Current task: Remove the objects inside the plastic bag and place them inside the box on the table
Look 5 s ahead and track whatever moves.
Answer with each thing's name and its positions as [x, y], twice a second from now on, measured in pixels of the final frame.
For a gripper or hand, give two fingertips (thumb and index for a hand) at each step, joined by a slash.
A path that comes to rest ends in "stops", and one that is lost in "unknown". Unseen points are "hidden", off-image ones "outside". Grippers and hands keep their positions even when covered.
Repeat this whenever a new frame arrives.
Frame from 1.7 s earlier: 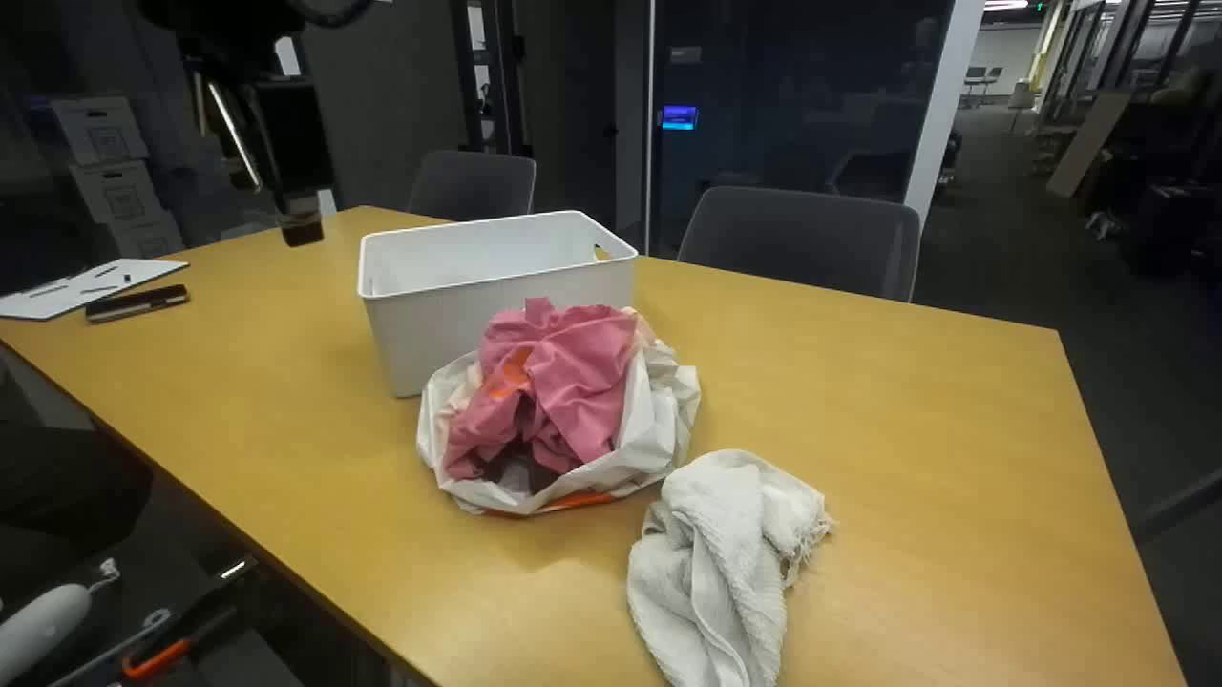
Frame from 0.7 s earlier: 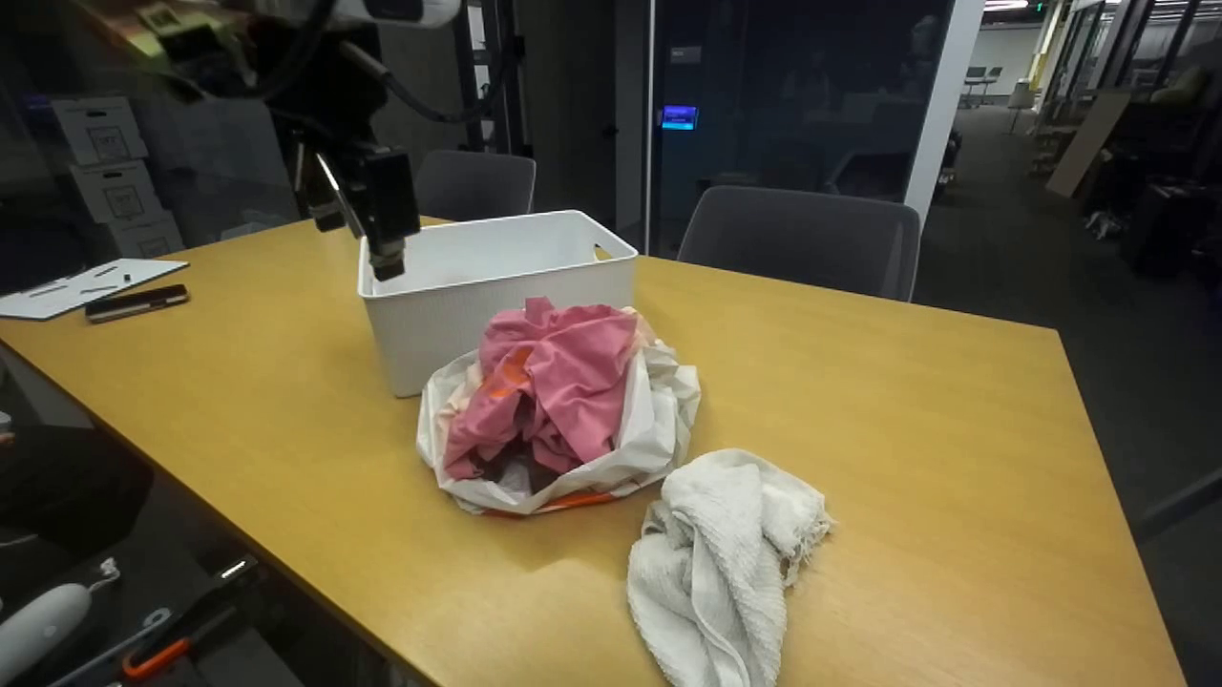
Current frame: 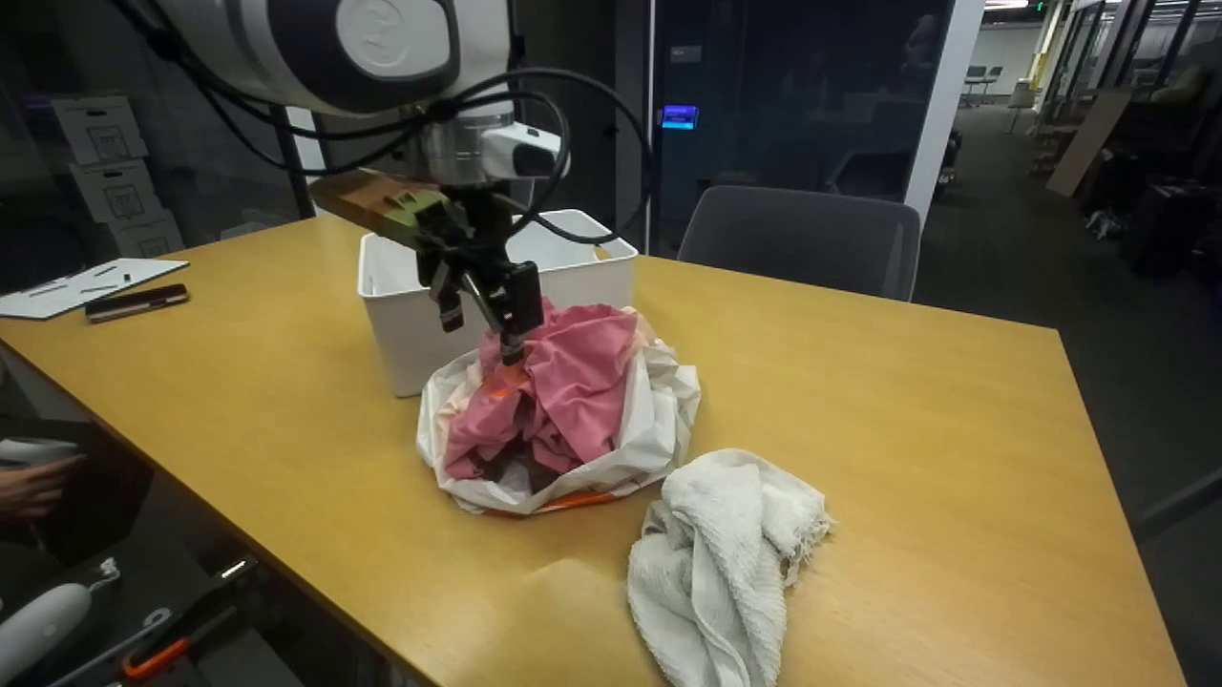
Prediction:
dark pink cloth: [546, 387] [546, 391] [527, 387] [501, 375] [401, 248] [385, 168] [440, 238] hidden hidden hidden hidden
human hand: [23, 458]/[76, 464] [23, 470]/[75, 478] outside outside outside [73, 235]/[101, 250] [51, 228]/[80, 230] outside outside outside [13, 415]/[39, 419]
gripper: [513, 362]/[457, 333] [580, 389]/[529, 367] [573, 386]/[556, 378] [516, 339]/[513, 338] [411, 193]/[407, 195] [345, 82]/[341, 86] [463, 165]/[453, 174] [472, 141]/[430, 169] [493, 140]/[429, 164] [512, 265]/[444, 269] [532, 357]/[462, 359]

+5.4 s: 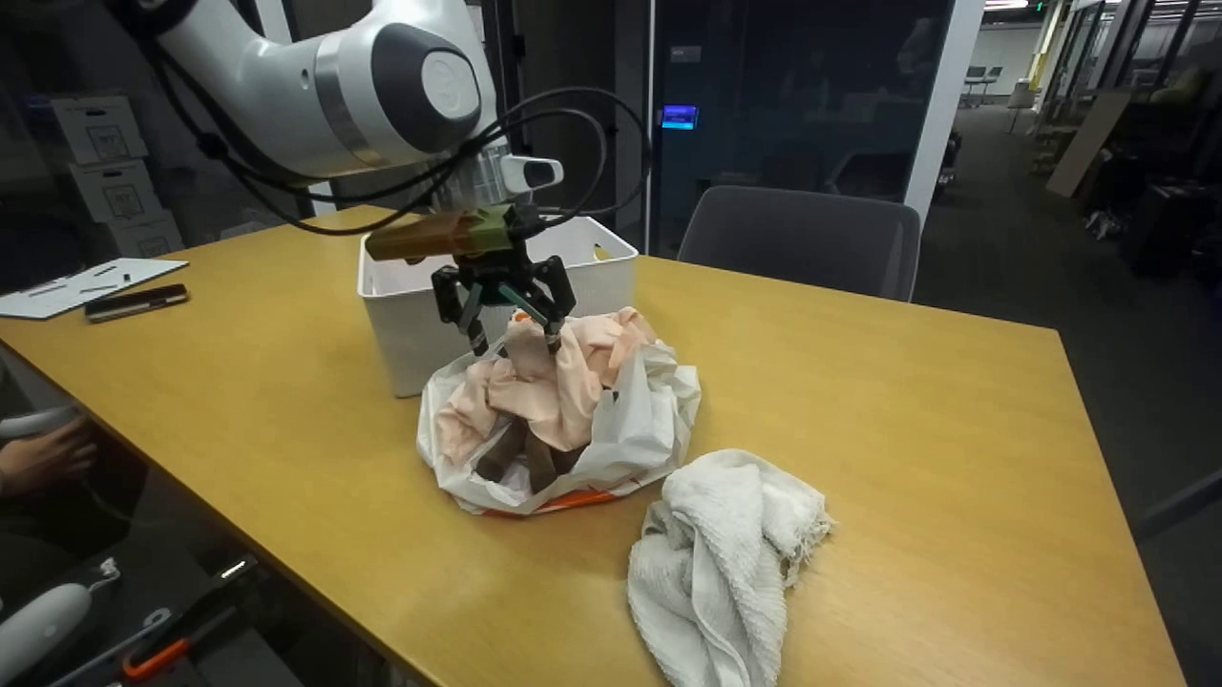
light peach cloth: [544, 380] [544, 380] [544, 380] [553, 368] [513, 297] [463, 252] [422, 239] [426, 260] [430, 282] [433, 300] [433, 300]
human hand: [42, 429]/[88, 424] [38, 433]/[86, 429] [18, 437]/[61, 436] outside outside outside [6, 235]/[42, 244] outside outside outside outside
gripper: [555, 350]/[486, 354] [585, 334]/[530, 338] [569, 337]/[554, 337] [589, 314]/[585, 315] [513, 189]/[510, 192] [387, 73]/[385, 76] [417, 124]/[416, 127] [449, 152]/[439, 168] [447, 121]/[405, 160] [438, 168]/[366, 188] [455, 273]/[378, 268]

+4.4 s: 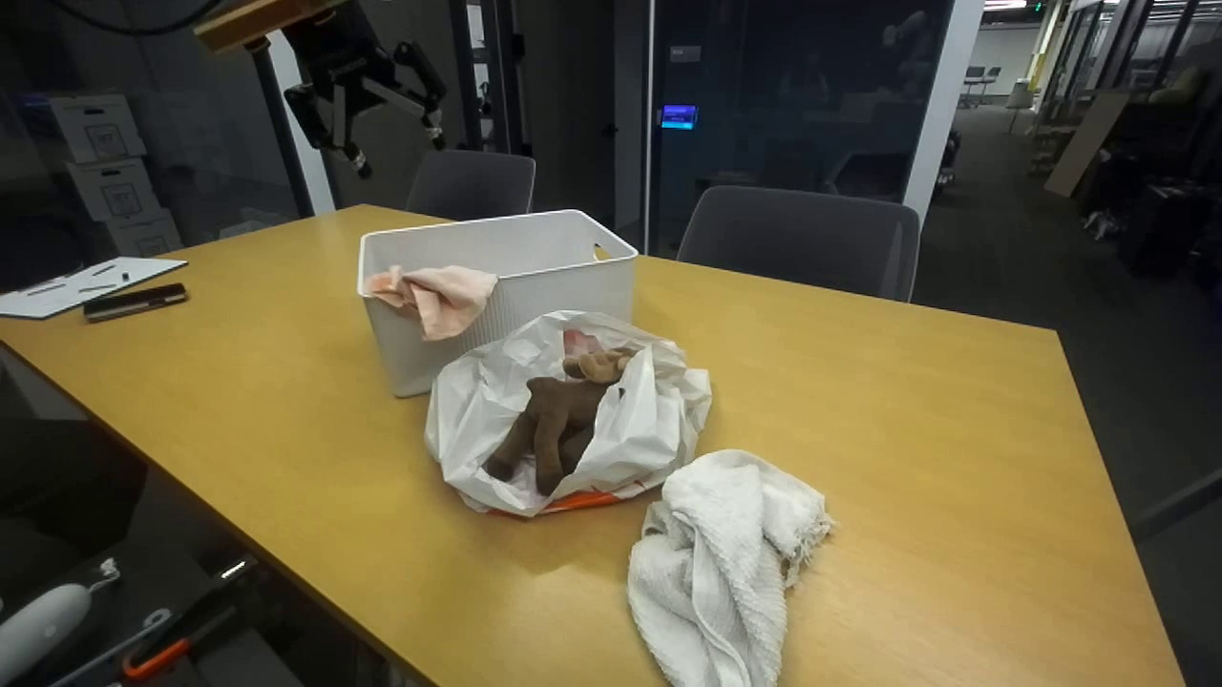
brown plush animal: [559, 416] [559, 416] [559, 416] [559, 416] [559, 416] [561, 419] [571, 423] [568, 408] [546, 369] [543, 323] [531, 262]
gripper: [442, 148]/[373, 176] [448, 254]/[371, 251] [457, 285]/[380, 278] [520, 307]/[449, 303] [577, 364]/[510, 351] [604, 402]/[539, 383] [604, 424]/[560, 408] [591, 415]/[580, 410] [559, 368]/[552, 364] [525, 313]/[518, 310] [534, 247]/[525, 248]

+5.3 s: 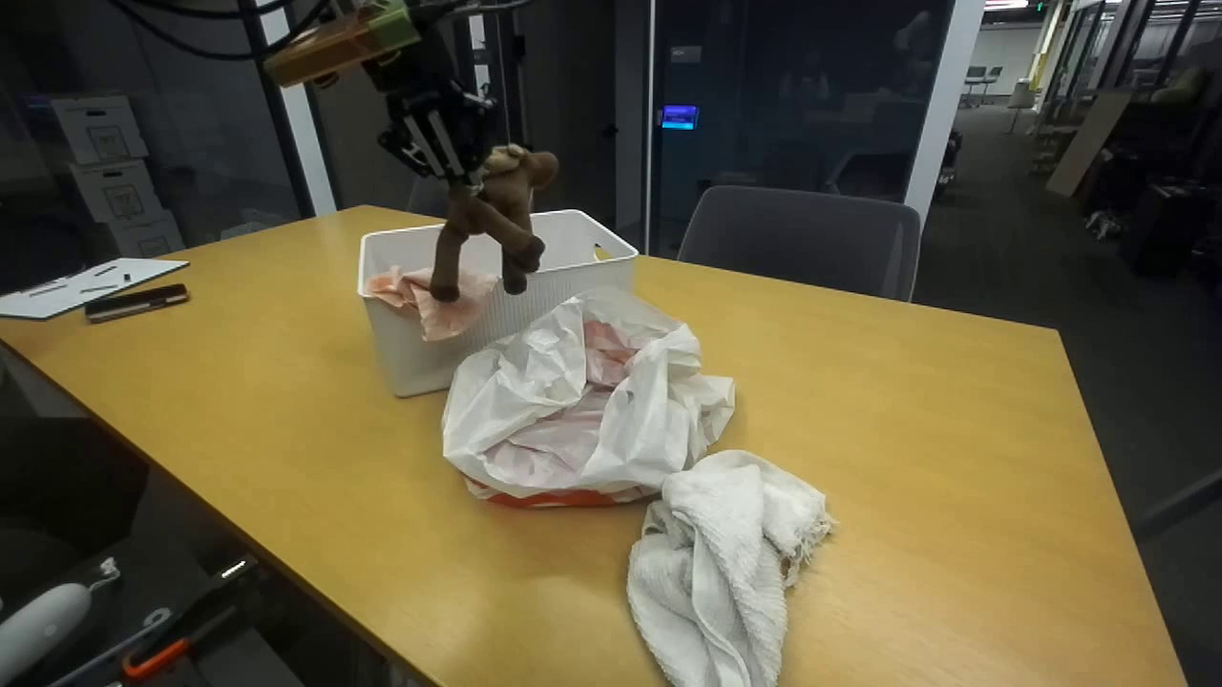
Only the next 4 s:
brown plush animal: [493, 216] [448, 228] [452, 245] [460, 263] stops
gripper: [479, 203]/[471, 205] [429, 215]/[422, 218] [429, 214]/[423, 219] [461, 199]/[430, 221] [502, 179]/[447, 210] [561, 190]/[497, 209] [617, 218]/[549, 222] [616, 273]/[550, 258] [541, 262]/[481, 248]

